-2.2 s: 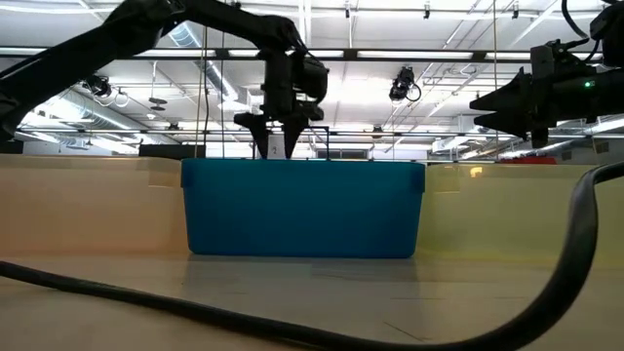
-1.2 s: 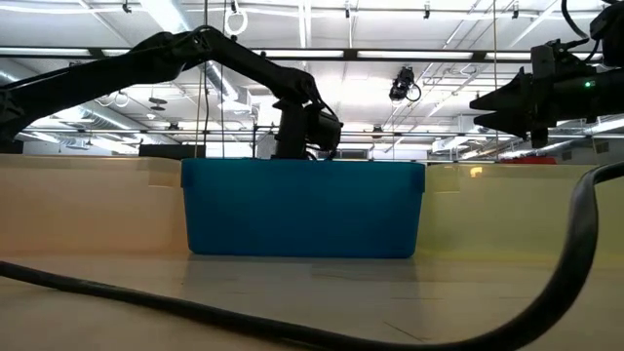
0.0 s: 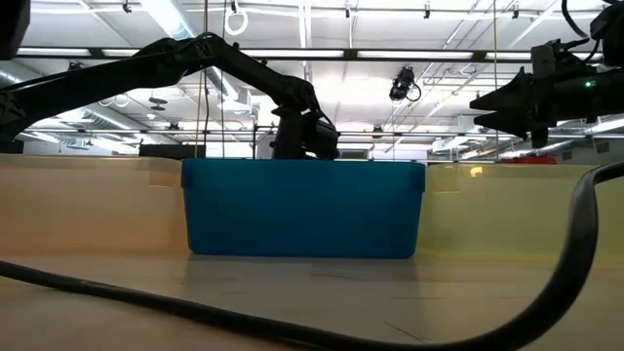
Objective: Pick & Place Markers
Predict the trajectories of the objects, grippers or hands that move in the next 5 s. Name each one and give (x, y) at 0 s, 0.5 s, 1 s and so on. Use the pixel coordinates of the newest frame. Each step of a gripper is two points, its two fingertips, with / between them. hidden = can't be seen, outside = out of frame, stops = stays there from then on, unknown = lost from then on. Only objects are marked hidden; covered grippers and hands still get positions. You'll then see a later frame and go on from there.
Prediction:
robot's left gripper: (262, 214)/(278, 217) (264, 213)/(279, 217) (262, 224)/(280, 228) (269, 229)/(281, 230) (269, 228)/(272, 229) (271, 213)/(272, 213) (278, 173)/(279, 172) (285, 138)/(285, 138) (296, 131)/(296, 131) (295, 131)/(295, 131) (301, 133)/(301, 131)

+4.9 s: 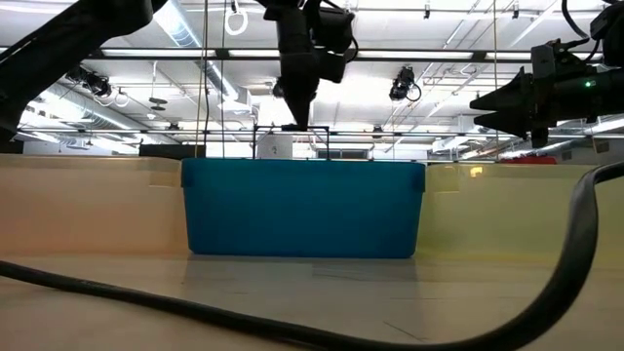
yellow marker: hidden hidden hidden hidden hidden hidden hidden hidden (293, 161) (310, 137) (326, 120)
robot's left gripper: (303, 131)/(303, 131) (281, 158)/(288, 157) (288, 196)/(294, 197) (284, 216)/(289, 218) (276, 232)/(281, 234) (281, 234)/(281, 234) (284, 217)/(285, 217) (281, 185)/(281, 185) (291, 159)/(289, 159) (308, 139)/(306, 139) (321, 125)/(318, 125)

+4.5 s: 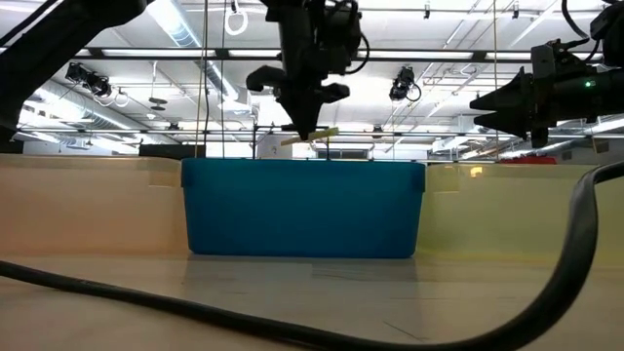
yellow marker: (310, 137) (326, 120) hidden hidden hidden hidden hidden hidden hidden hidden hidden
robot's left gripper: (308, 139)/(306, 139) (321, 125)/(318, 125) (322, 143)/(318, 144) (336, 184)/(331, 185) (350, 218)/(343, 220) (371, 213)/(337, 220) (367, 144)/(351, 148) (342, 134)/(347, 131) (312, 144)/(319, 140) (311, 165)/(321, 162) (313, 196)/(325, 195)

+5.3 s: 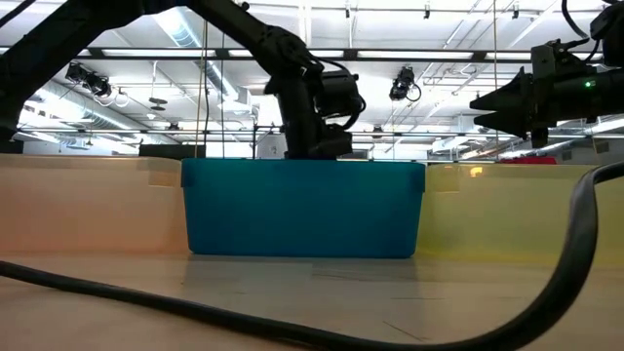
robot's left gripper: (312, 211)/(325, 210) (301, 227)/(313, 229) (298, 232)/(305, 233) (301, 230)/(303, 230) (306, 215)/(308, 215) (311, 186)/(311, 186) (309, 163)/(309, 163) (309, 163)/(309, 163) (308, 163)/(308, 163) (313, 165)/(313, 164) (321, 163)/(322, 160)

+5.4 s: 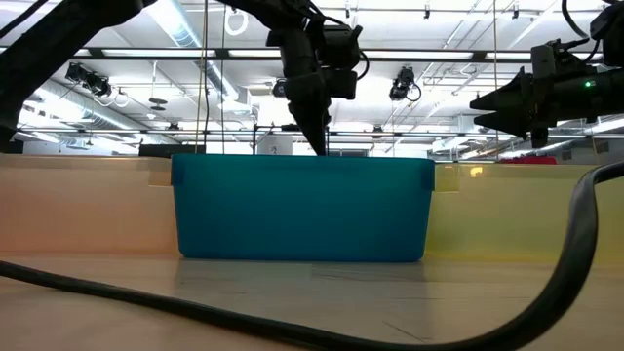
robot's left gripper: (321, 158)/(319, 153) (319, 153)/(315, 148) (316, 155)/(313, 150) (315, 188)/(310, 188) (305, 216)/(297, 218) (304, 225)/(296, 231) (293, 226)/(285, 234) (294, 231)/(285, 235) (288, 234)/(287, 234) (295, 223)/(294, 224) (299, 204)/(299, 204)

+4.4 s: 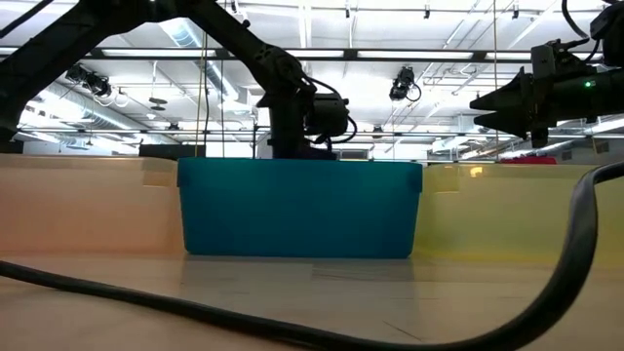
pink marker: hidden hidden (337, 164) (350, 127) (356, 95) hidden hidden hidden hidden hidden hidden
robot's left gripper: (296, 225)/(295, 225) (296, 210)/(295, 210) (312, 174)/(311, 174) (328, 131)/(326, 131) (336, 106)/(333, 106) (333, 102)/(330, 103) (325, 171)/(322, 172) (337, 213)/(333, 214) (335, 224)/(321, 227) (347, 212)/(316, 220) (324, 143)/(321, 148)

